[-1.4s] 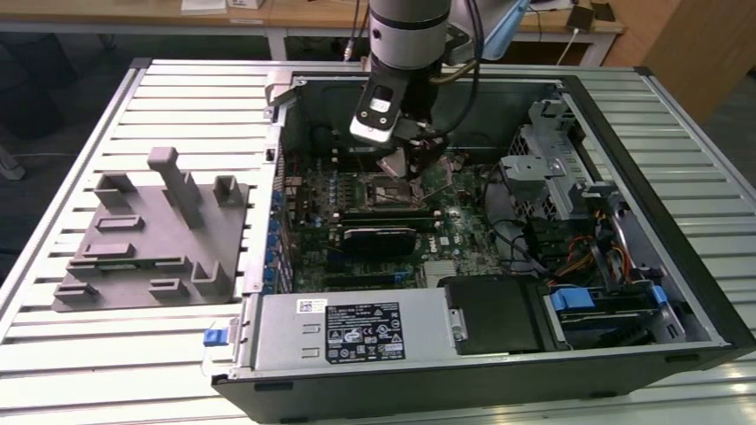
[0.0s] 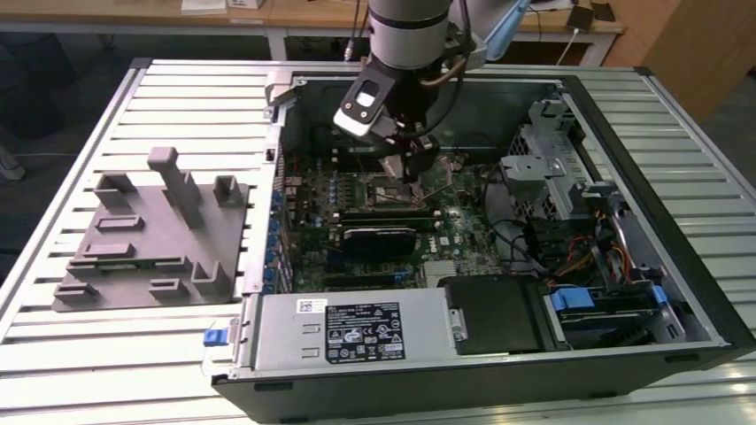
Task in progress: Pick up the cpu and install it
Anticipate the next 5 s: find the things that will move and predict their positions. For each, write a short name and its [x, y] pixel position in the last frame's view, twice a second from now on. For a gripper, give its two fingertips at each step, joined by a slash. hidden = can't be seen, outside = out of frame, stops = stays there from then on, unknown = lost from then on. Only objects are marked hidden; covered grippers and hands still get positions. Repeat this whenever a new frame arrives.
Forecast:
gripper: [409, 184]/[397, 162] [408, 185]/[398, 163] [407, 187]/[400, 164] [406, 189]/[401, 166] [405, 190]/[401, 167] [404, 191]/[400, 169] [403, 192]/[399, 170] [400, 194]/[398, 172] [399, 197]/[396, 175] stops

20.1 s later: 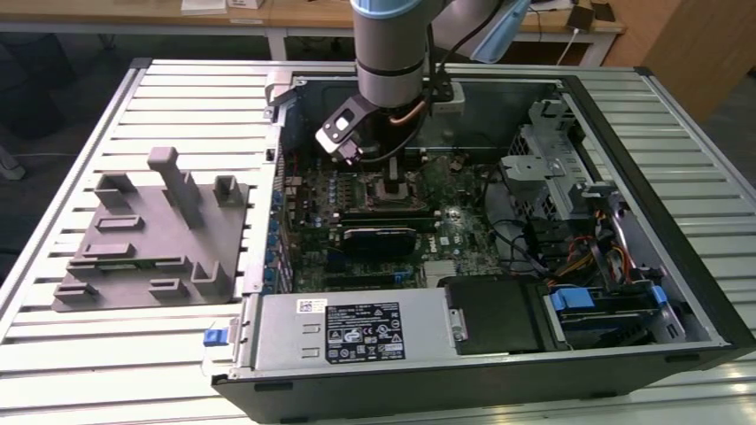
gripper: [392, 193]/[392, 193] [392, 193]/[392, 193] [392, 193]/[392, 193] [393, 191]/[393, 191] [393, 185]/[393, 185] [394, 177]/[394, 177] [395, 168]/[395, 167] stops

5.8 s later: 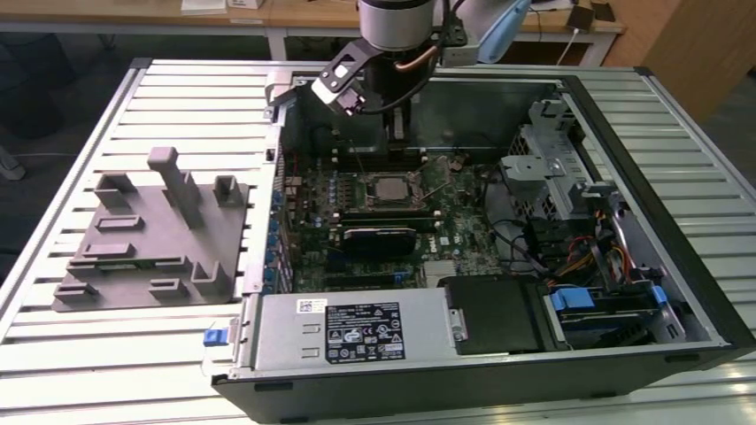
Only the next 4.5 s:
gripper: [396, 163]/[396, 162] [401, 163]/[401, 162] [410, 162]/[410, 162] [421, 162]/[421, 162] [438, 162]/[438, 161] [448, 162]/[448, 161] [454, 163]/[454, 163] [457, 165]/[457, 165] [461, 167]/[460, 167] [461, 170]/[461, 169]

